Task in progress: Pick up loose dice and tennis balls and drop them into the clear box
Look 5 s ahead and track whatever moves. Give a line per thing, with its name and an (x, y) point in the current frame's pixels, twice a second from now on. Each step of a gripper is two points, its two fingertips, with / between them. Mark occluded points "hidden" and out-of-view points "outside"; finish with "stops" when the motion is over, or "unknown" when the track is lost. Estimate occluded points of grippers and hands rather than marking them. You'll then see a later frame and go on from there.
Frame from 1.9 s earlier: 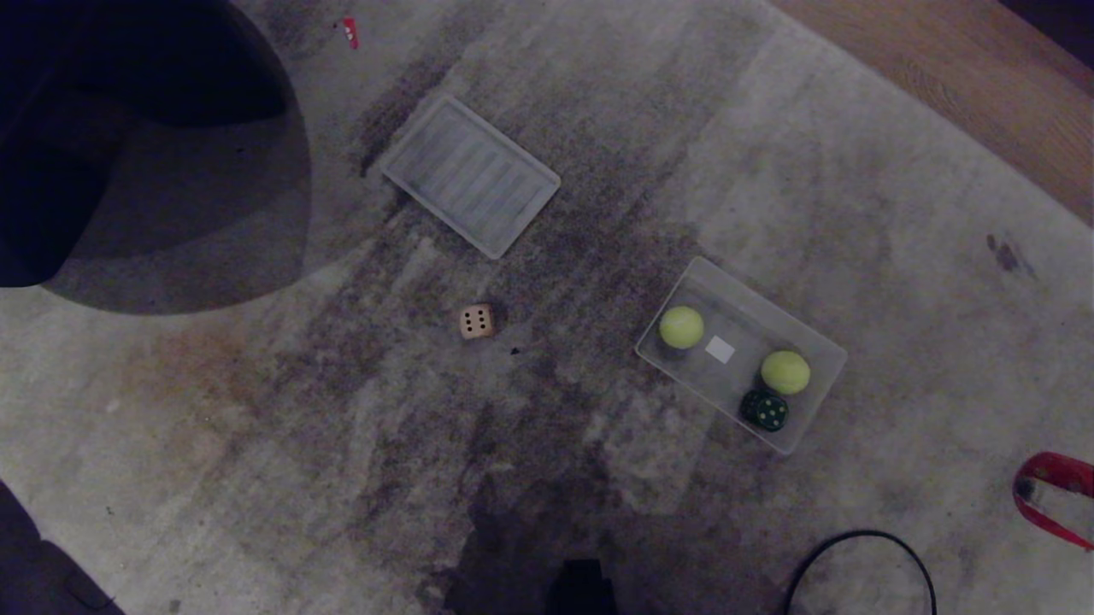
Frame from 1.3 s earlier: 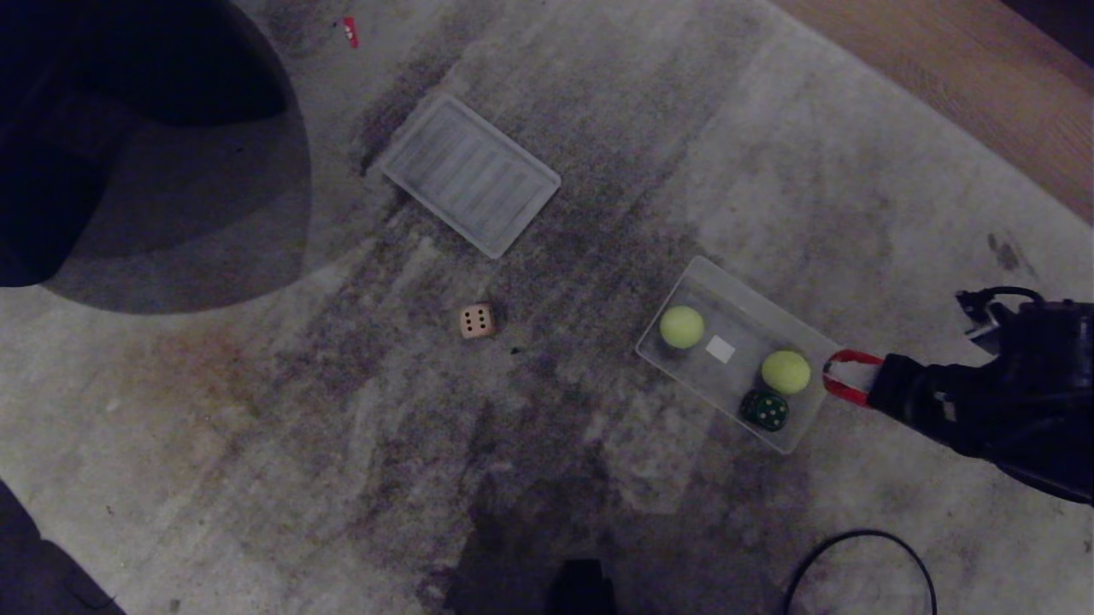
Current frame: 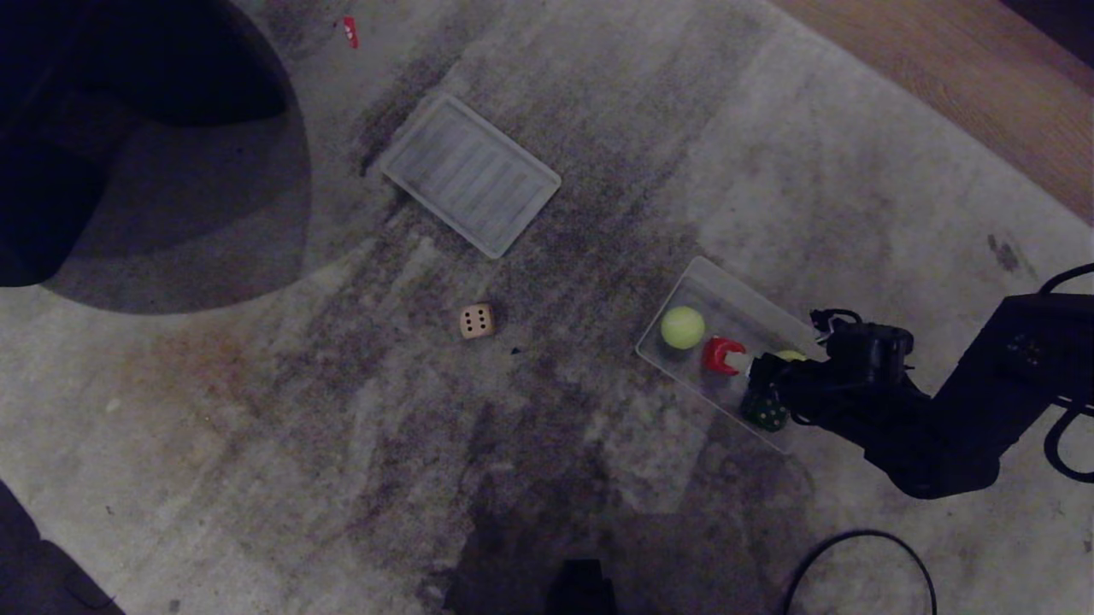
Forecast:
red die: (725, 357) (725, 357) (725, 357) (725, 357) (725, 357) (725, 357) (725, 357) (721, 363) (713, 378) (703, 398) (696, 418)
wooden die: (477, 321) (477, 321) (477, 321) (477, 321) (477, 321) (477, 321) (477, 321) (479, 328) (483, 345) (487, 367) (492, 389)
robot's right gripper: (729, 358)/(770, 375) (794, 369)/(833, 386) (961, 506)/(962, 506) outside outside outside stops

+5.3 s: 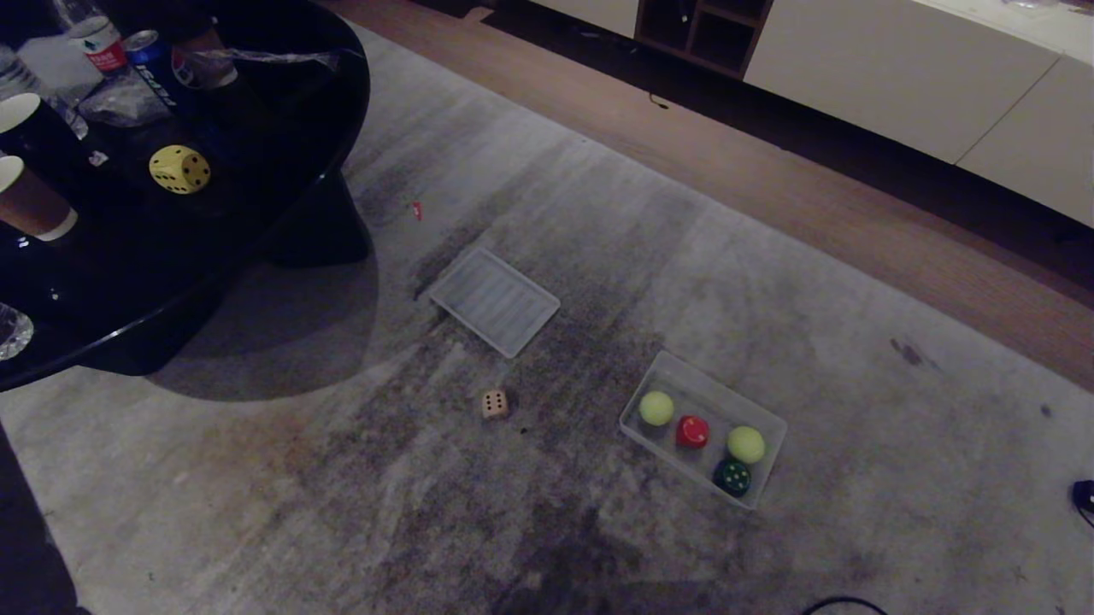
red die: (692, 432) (687, 455) (683, 478) (682, 502) (680, 526) (685, 545) (705, 553) (782, 590) hidden hidden hidden
wooden die: (494, 405) (497, 427) (500, 451) (503, 475) (504, 500) (508, 517) (528, 513) (596, 511) (685, 529) (733, 544) (744, 548)

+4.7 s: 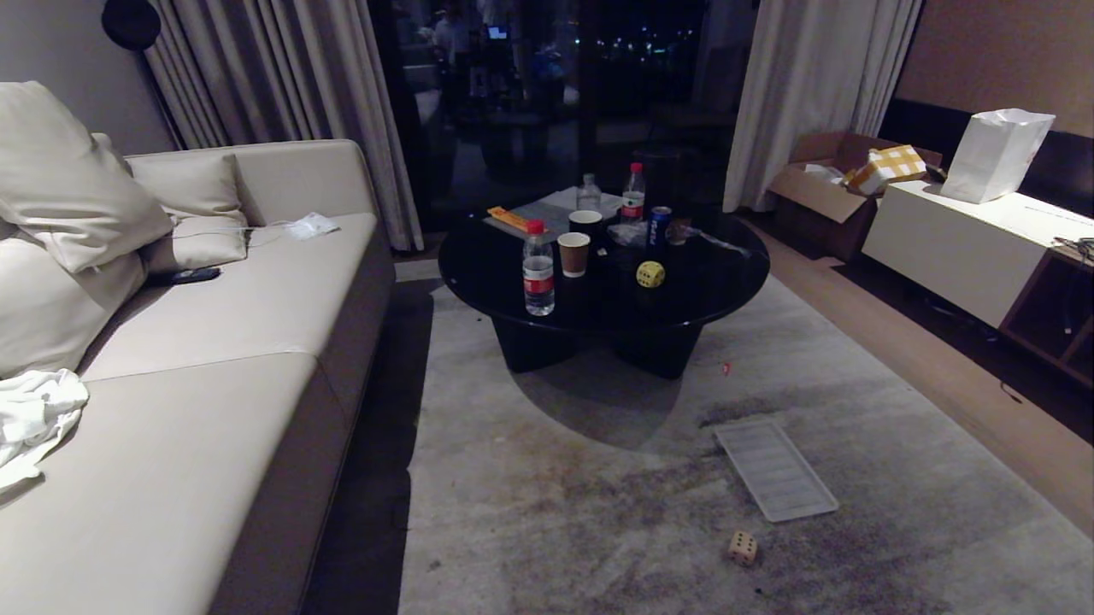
wooden die: (744, 548) (744, 548) (749, 562) (755, 577) (757, 577) (758, 558) (760, 534) (763, 510) (768, 490) (774, 469) (783, 449)

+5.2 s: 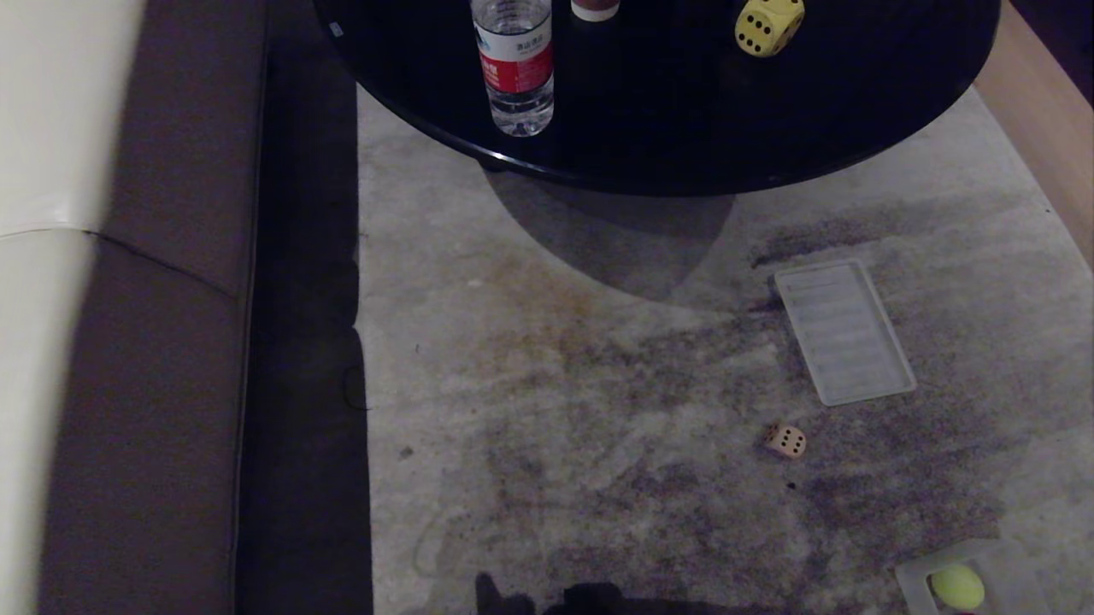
red die: hidden (976, 612) (985, 601) (993, 593) stops
wooden die: (786, 441) (798, 423) (812, 407) (823, 395) stops
robot's right gripper: outside outside outside outside outside (1018, 471)/(1020, 472) (885, 441)/(889, 443) (824, 425)/(869, 446) (799, 394)/(854, 425) (793, 381)/(851, 415) (810, 392)/(840, 409)

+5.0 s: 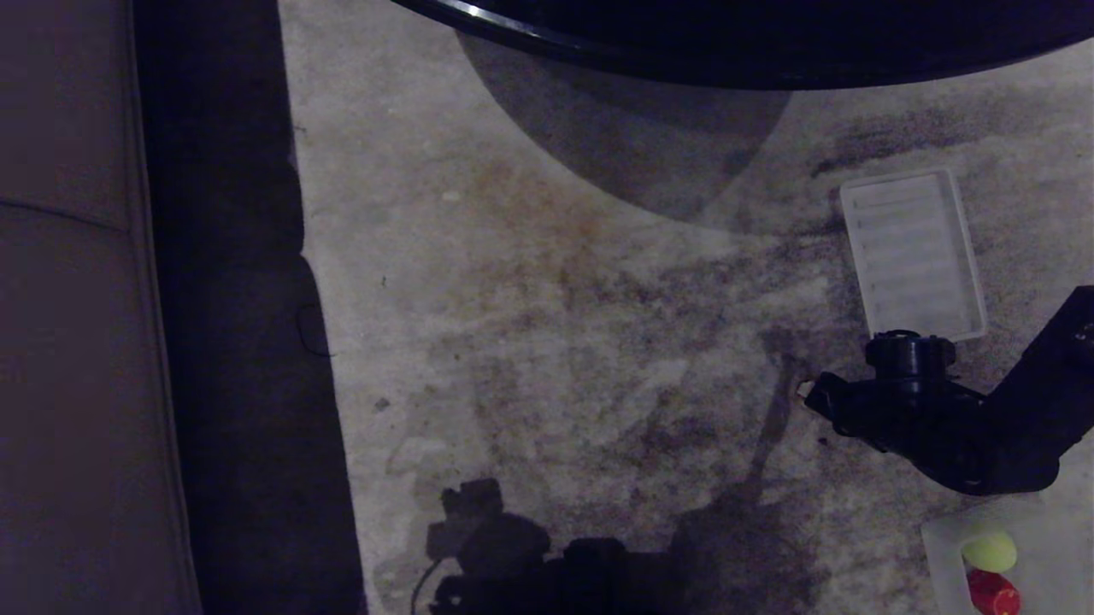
red die: (993, 593) (993, 593) (993, 593) (993, 593) (993, 593) (989, 596) (982, 605) (971, 612) hidden hidden hidden
wooden die: (820, 393) (876, 422) (1040, 558) hidden hidden hidden hidden hidden hidden hidden hidden
robot's right gripper: (810, 392)/(840, 409) (858, 422)/(897, 436) (1021, 548)/(1075, 552) outside outside stops

